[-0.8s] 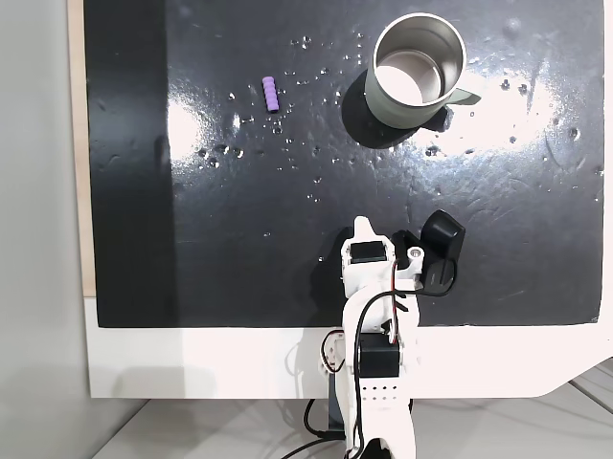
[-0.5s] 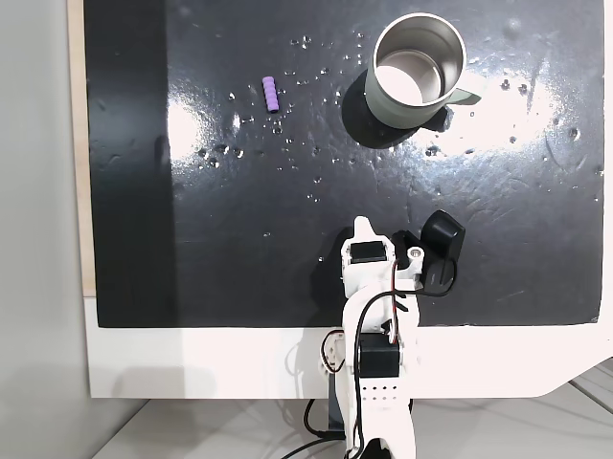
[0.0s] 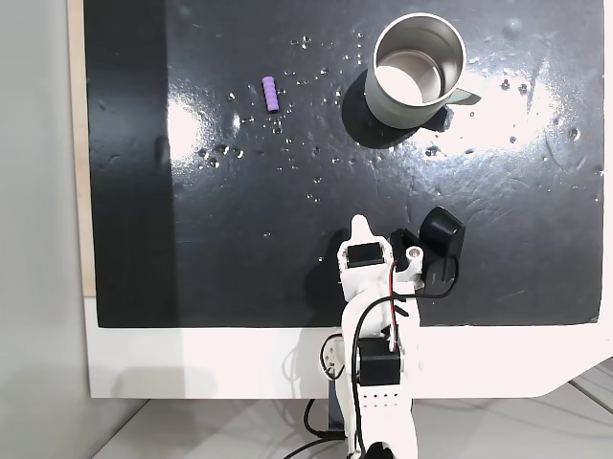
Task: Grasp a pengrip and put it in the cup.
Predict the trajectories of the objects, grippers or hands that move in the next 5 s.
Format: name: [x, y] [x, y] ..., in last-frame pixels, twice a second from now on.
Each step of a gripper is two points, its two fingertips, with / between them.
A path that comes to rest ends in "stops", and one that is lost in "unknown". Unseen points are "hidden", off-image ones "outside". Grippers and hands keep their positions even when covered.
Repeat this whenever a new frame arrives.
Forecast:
gripper: [364, 217]/[364, 217] [348, 209]/[348, 209] [309, 176]/[309, 176] [273, 143]/[273, 143] [291, 115]/[291, 115] [307, 96]/[288, 87] [309, 100]/[280, 86] [295, 111]/[265, 98] [274, 108]/[244, 95] [277, 102]/[247, 92] [286, 102]/[270, 97]

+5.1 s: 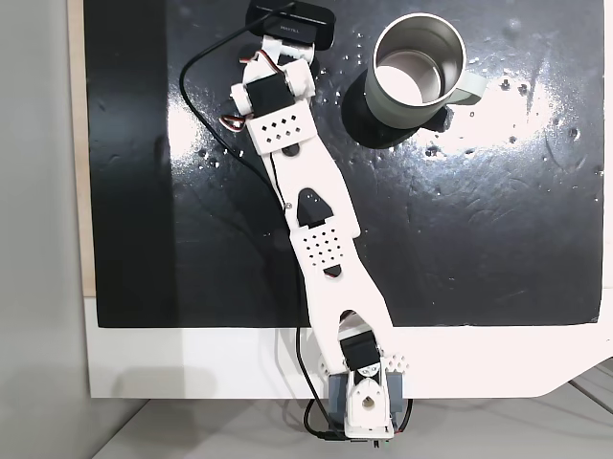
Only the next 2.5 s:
gripper: [287, 101]/[279, 99] [291, 107]/[289, 107] [308, 91]/[306, 91] [377, 87]/[376, 86] [445, 41]/[444, 40] [446, 34]/[445, 32]

